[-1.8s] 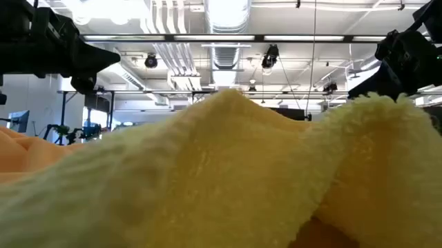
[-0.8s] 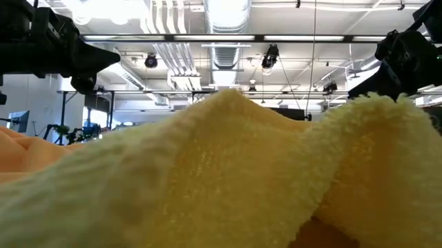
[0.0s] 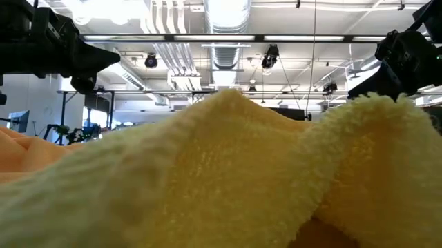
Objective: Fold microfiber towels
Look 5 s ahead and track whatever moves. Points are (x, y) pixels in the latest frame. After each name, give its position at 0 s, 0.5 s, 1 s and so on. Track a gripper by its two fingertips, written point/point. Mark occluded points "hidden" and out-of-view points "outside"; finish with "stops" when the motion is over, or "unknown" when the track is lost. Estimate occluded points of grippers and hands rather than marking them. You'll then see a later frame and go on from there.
robot's left gripper: (122, 67)/(122, 67) (122, 67)/(122, 67) (122, 67)/(122, 67) (122, 67)/(122, 67) (122, 66)/(122, 66) (122, 52)/(122, 52) (123, 51)/(123, 51) (123, 51)/(123, 51) (123, 51)/(123, 51) (122, 47)/(122, 47) (121, 34)/(121, 34)
robot's right gripper: (349, 96)/(349, 99) (348, 93)/(347, 97) (341, 70)/(340, 74) (335, 31)/(335, 37) (331, 30)/(331, 35) (335, 38)/(335, 46) (336, 81)/(333, 87) (332, 110)/(324, 116) (319, 141)/(312, 145) (316, 163)/(310, 165) (316, 171)/(314, 172)

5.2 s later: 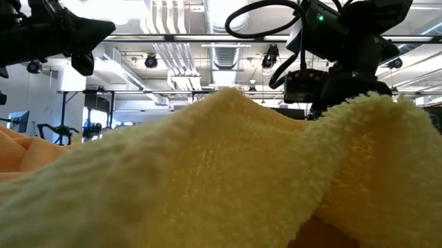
green microfiber towel: hidden hidden hidden (283, 158) (280, 150) (280, 148) (279, 147) (277, 147) (275, 147) (272, 143) (259, 120)
robot's left gripper: (121, 35)/(121, 35) (121, 35)/(121, 35) (121, 32)/(121, 31) (130, 52)/(128, 42) (142, 26)/(139, 15) (170, 69)/(166, 61) (187, 98)/(180, 90) (194, 135)/(188, 131) (188, 158)/(184, 159) (167, 170)/(165, 171) (154, 102)/(154, 102)
robot's right gripper: (315, 172)/(314, 172) (311, 160)/(311, 160) (311, 150)/(311, 150) (306, 125)/(306, 125) (303, 107)/(303, 107) (303, 106)/(303, 106) (302, 104)/(302, 104) (299, 105)/(299, 105) (299, 105)/(299, 105) (301, 104)/(301, 104) (319, 64)/(319, 64)

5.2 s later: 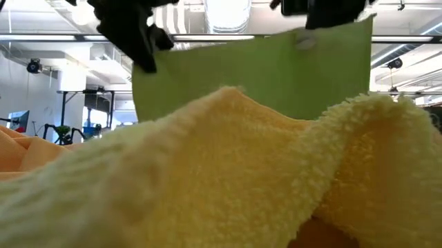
green microfiber towel: (254, 110) (257, 138) hidden hidden hidden hidden hidden hidden hidden hidden hidden
robot's left gripper: (154, 72)/(154, 72) (165, 101)/(165, 101) (173, 141)/(173, 141) (182, 145)/(182, 145) (183, 144)/(183, 145) (182, 130)/(182, 132) (189, 134)/(188, 136) (188, 154)/(186, 156) (186, 162)/(184, 164) (187, 160)/(187, 161) (190, 147)/(190, 147)
robot's right gripper: (311, 30)/(311, 30) (323, 88)/(323, 88) (312, 129)/(312, 129) (318, 139)/(318, 139) (316, 138)/(316, 138) (320, 131)/(321, 134) (318, 115)/(321, 121) stops

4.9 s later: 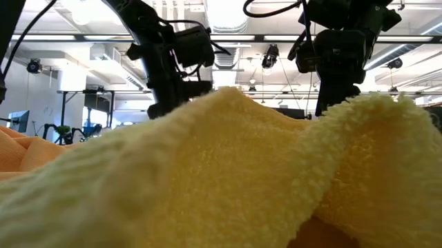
robot's left gripper: (188, 151)/(188, 151) (188, 142)/(188, 142) (192, 139)/(193, 140) (197, 142)/(201, 139) (195, 169)/(199, 168) (211, 164)/(216, 166) (213, 146)/(218, 147) (198, 114)/(202, 113) (182, 127)/(185, 126) (178, 132)/(180, 130) (178, 138)/(180, 138)
robot's right gripper: (319, 117)/(321, 123) (319, 117)/(321, 123) (318, 117)/(321, 123) (319, 124)/(322, 129) (322, 140)/(326, 144) (312, 114)/(318, 120) (310, 97)/(315, 105) (306, 139)/(312, 143) (302, 165)/(309, 168) (244, 150)/(250, 157) (266, 108)/(271, 114)

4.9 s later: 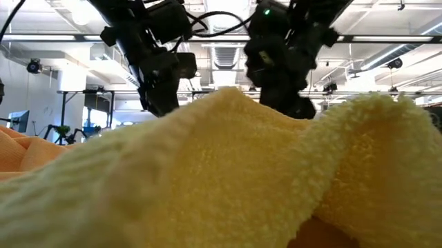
robot's left gripper: (180, 132)/(182, 129) (186, 154)/(191, 156) (206, 170)/(209, 173) (225, 158)/(226, 162) (227, 110)/(227, 110) (236, 152)/(237, 154) (216, 172)/(214, 176) (195, 143)/(189, 146) (186, 113)/(180, 114) (176, 104)/(171, 102) (179, 128)/(170, 129)
robot's right gripper: (261, 119)/(267, 125) (269, 72)/(274, 79) (279, 68)/(284, 75) (283, 72)/(288, 79) (290, 66)/(294, 73) (287, 65)/(291, 72) (286, 65)/(291, 72) (296, 81)/(300, 87) (296, 79)/(302, 91) (290, 57)/(290, 73) (285, 101)/(279, 111)

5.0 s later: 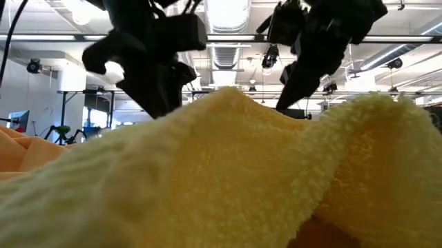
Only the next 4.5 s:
robot's left gripper: (179, 128)/(170, 129) (185, 148)/(177, 153) (184, 164)/(175, 170) (189, 172)/(181, 178) (191, 174)/(191, 174) (194, 173)/(194, 173) (198, 150)/(198, 150) (194, 96)/(194, 96) (198, 109)/(198, 109) (208, 120)/(208, 120)
robot's right gripper: (285, 101)/(279, 111) (274, 135)/(266, 139) (266, 157)/(261, 156) (269, 167)/(263, 166) (274, 172)/(268, 170) (269, 170)/(268, 170) (268, 156)/(268, 156) (275, 95)/(275, 95) (266, 103)/(266, 103) (267, 124)/(267, 124)

